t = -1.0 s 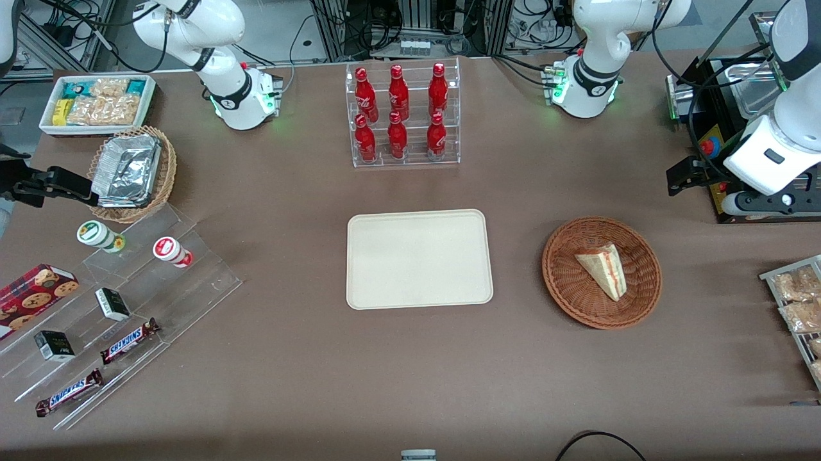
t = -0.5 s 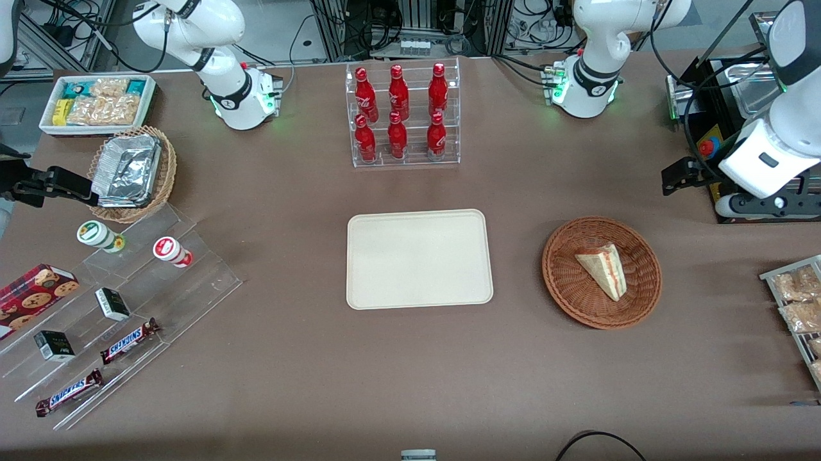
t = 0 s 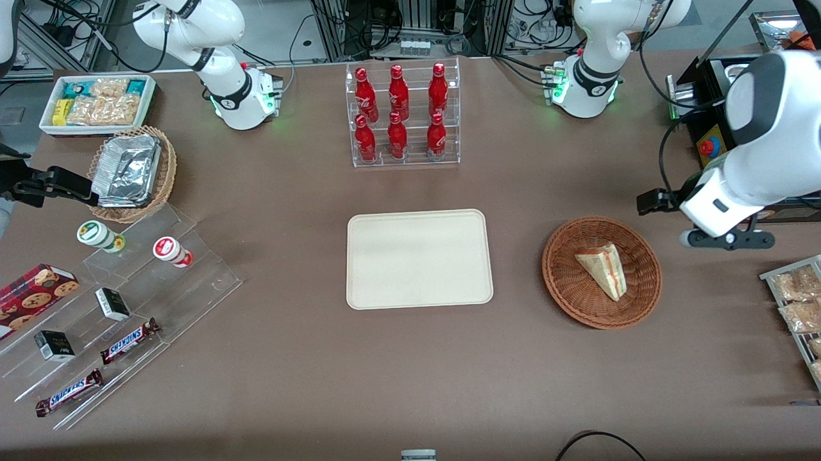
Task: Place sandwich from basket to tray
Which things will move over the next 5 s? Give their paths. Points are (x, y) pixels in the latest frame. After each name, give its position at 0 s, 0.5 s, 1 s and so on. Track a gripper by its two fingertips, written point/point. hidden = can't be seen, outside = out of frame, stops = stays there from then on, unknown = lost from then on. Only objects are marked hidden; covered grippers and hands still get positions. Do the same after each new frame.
triangular sandwich: (604, 270) (604, 270) (604, 270) (604, 270) (604, 270) (604, 270) (604, 270) (600, 268) (595, 265) (551, 265) (493, 265)
gripper: (642, 210)/(688, 211) (621, 232)/(663, 233) (609, 243)/(648, 244) (602, 257)/(636, 246) (593, 264)/(620, 245) (592, 263)/(619, 245) (590, 265)/(617, 247) (593, 264)/(607, 254) (602, 255)/(608, 252) (551, 245)/(558, 243) (488, 244)/(495, 243)

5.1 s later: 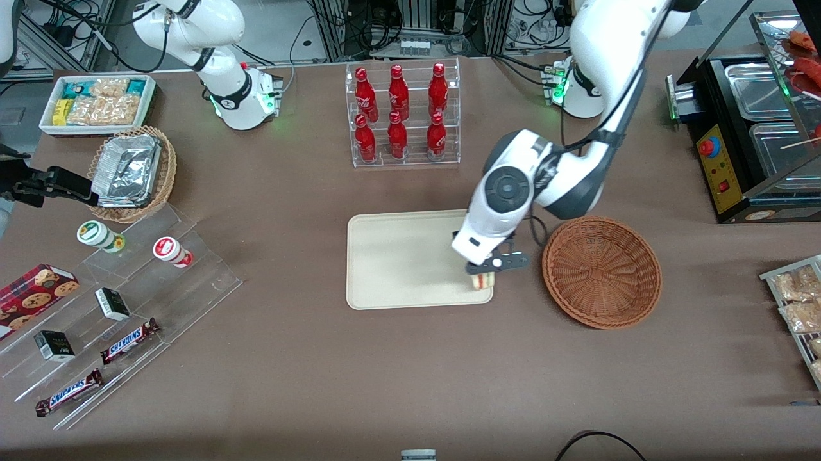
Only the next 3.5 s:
triangular sandwich: (480, 265) (441, 262) (427, 263) stops
gripper: (475, 244)/(481, 243) (432, 244)/(438, 243) (419, 246)/(425, 245) (420, 251)/(427, 249) (406, 254)/(434, 246) (414, 243)/(451, 232) (499, 269)/(540, 258) (579, 258)/(623, 255)

